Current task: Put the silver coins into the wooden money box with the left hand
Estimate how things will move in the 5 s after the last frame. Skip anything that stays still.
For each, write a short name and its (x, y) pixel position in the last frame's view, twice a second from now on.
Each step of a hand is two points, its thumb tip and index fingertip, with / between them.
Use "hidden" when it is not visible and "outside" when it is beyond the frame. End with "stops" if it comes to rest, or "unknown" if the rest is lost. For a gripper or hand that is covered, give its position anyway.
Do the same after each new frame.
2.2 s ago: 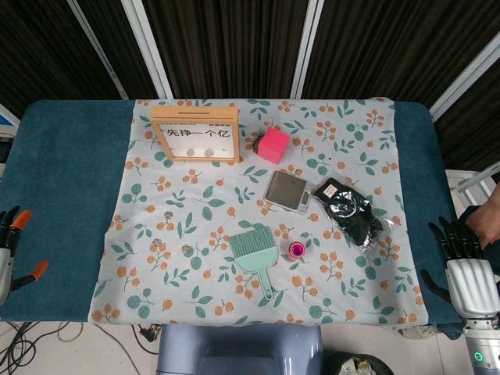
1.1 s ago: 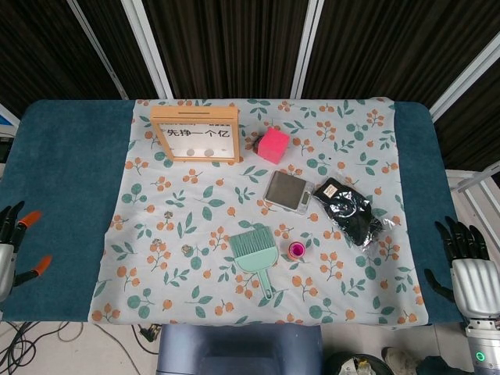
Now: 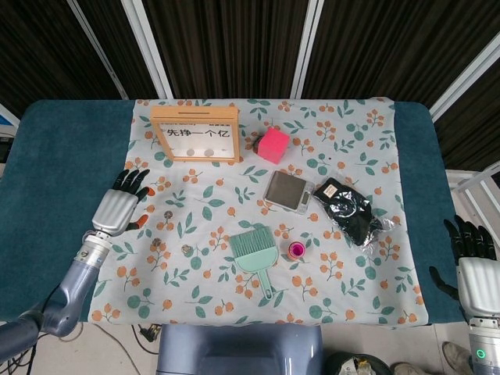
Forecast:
silver coin: (168, 214) (168, 214) (168, 214) (168, 214) (167, 215) (165, 218) (164, 218) (166, 206) (167, 154) (170, 118) (185, 109)
left hand: (148, 216)/(153, 192) (163, 220)/(167, 204) (168, 221)/(171, 208) (169, 222)/(171, 213) (168, 222)/(169, 215) (165, 221)/(165, 216) (164, 220)/(163, 216) (167, 208)/(166, 204) (168, 155)/(166, 152) (172, 120)/(169, 116) (186, 110)/(184, 106)
right hand: (431, 266)/(445, 220) (433, 265)/(448, 219) (435, 265)/(451, 218) (435, 264)/(452, 217) (436, 263)/(452, 217) (436, 262)/(453, 216) (437, 262)/(454, 216) (438, 262)/(457, 216) (442, 262)/(463, 216) (446, 262)/(469, 216) (449, 262)/(472, 216)

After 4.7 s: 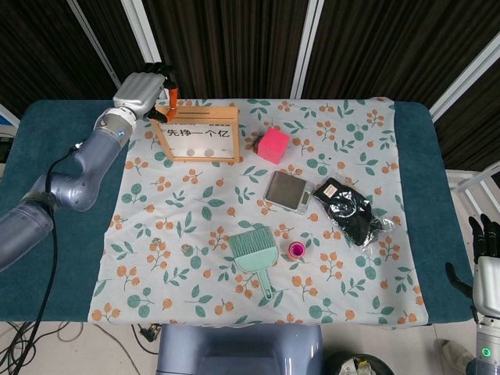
silver coin: (173, 109) (192, 109) (198, 110) (199, 111) (201, 136) (201, 153) stops
left hand: (175, 110)/(173, 106) (193, 110)/(191, 106) (198, 112)/(197, 108) (200, 112)/(199, 108) (200, 113)/(200, 109) (195, 114)/(196, 102) (161, 154)/(164, 133) (125, 221)/(133, 193) (142, 236)/(158, 203) (153, 245)/(170, 216) (154, 245)/(171, 218)

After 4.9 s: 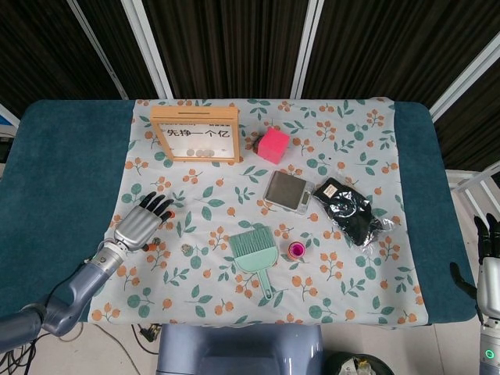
silver coin: (156, 241) (156, 241) (156, 241) (155, 240) (158, 228) (171, 167) (177, 107) (191, 109) (200, 111) (203, 112) (197, 136)
left hand: (154, 245)/(172, 216) (155, 245)/(167, 223) (155, 244)/(162, 230) (155, 242)/(157, 237) (158, 230)/(159, 226) (171, 169)/(172, 165) (177, 109)/(176, 105) (192, 111)/(190, 107) (201, 112)/(200, 108) stops

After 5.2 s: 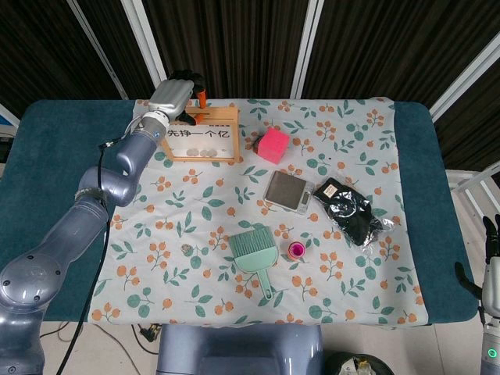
left hand: (202, 116)/(203, 107) (198, 99)/(199, 87) (161, 207)/(166, 186) (193, 237)/(209, 216) (190, 247)/(208, 227) (185, 251)/(201, 232) (184, 251)/(199, 232) (184, 251)/(199, 231) (184, 251)/(199, 232) (185, 252)/(199, 234) (186, 251)/(197, 237)

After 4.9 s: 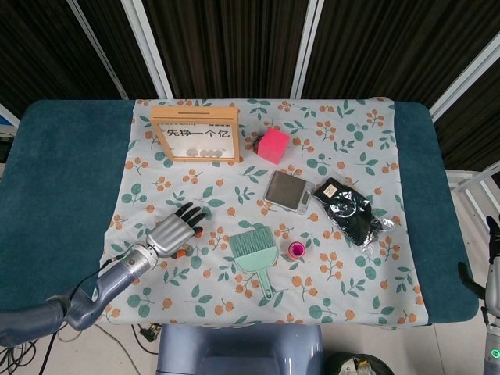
silver coin: (186, 248) (187, 248) (187, 248) (187, 235) (192, 192) (182, 126) (179, 99) (183, 103) (186, 107) (189, 111) (191, 112)
left hand: (186, 252)/(198, 237) (187, 251)/(193, 242) (186, 251)/(188, 246) (187, 237)/(188, 233) (193, 194)/(192, 190) (184, 128)/(182, 124) (180, 101)/(178, 97) (184, 105)/(183, 101) (187, 109)/(185, 105) (190, 113)/(189, 109) (192, 113)/(191, 109)

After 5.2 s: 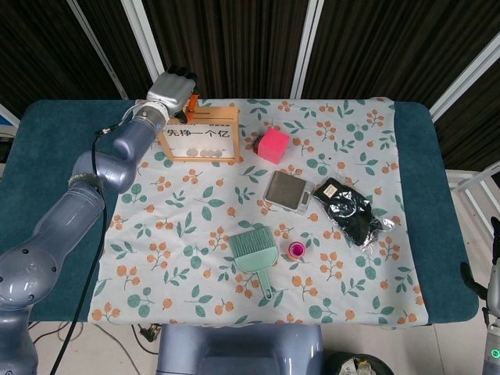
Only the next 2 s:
silver coin: (191, 112) (191, 112) (197, 151) stops
left hand: (192, 113)/(191, 109) (192, 115)/(192, 109) (194, 114)/(197, 105) (167, 138)/(175, 115) (87, 209)/(88, 177)
right hand: (462, 262)/(492, 217) (462, 262)/(492, 217) (462, 261)/(491, 217) (457, 261)/(481, 216) (443, 266)/(457, 219)

